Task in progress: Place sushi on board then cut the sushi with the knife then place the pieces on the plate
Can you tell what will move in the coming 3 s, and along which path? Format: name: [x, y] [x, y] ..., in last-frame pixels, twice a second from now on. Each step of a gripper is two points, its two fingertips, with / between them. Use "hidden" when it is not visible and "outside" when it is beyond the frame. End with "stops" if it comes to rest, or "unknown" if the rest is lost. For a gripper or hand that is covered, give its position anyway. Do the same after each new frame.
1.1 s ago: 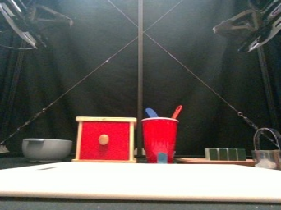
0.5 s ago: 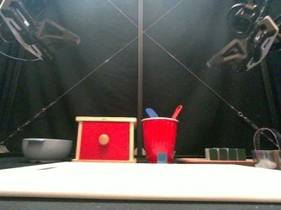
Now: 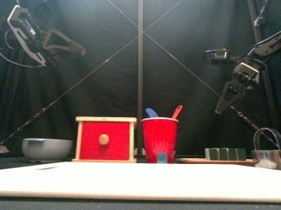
green toy sushi roll: [225, 154] [225, 154] [225, 153] [226, 151] [226, 149] [221, 133] [217, 121]
left gripper: [85, 51]/[83, 54] [84, 55]/[82, 59] [83, 57]/[81, 61] [82, 59]/[80, 63] [82, 61]/[80, 64] stops
right gripper: [217, 113]/[219, 114] [222, 129]/[217, 129] [226, 141]/[220, 141] [228, 147]/[222, 146] [231, 152]/[225, 152] [222, 135]/[220, 137] [214, 121]/[216, 124]

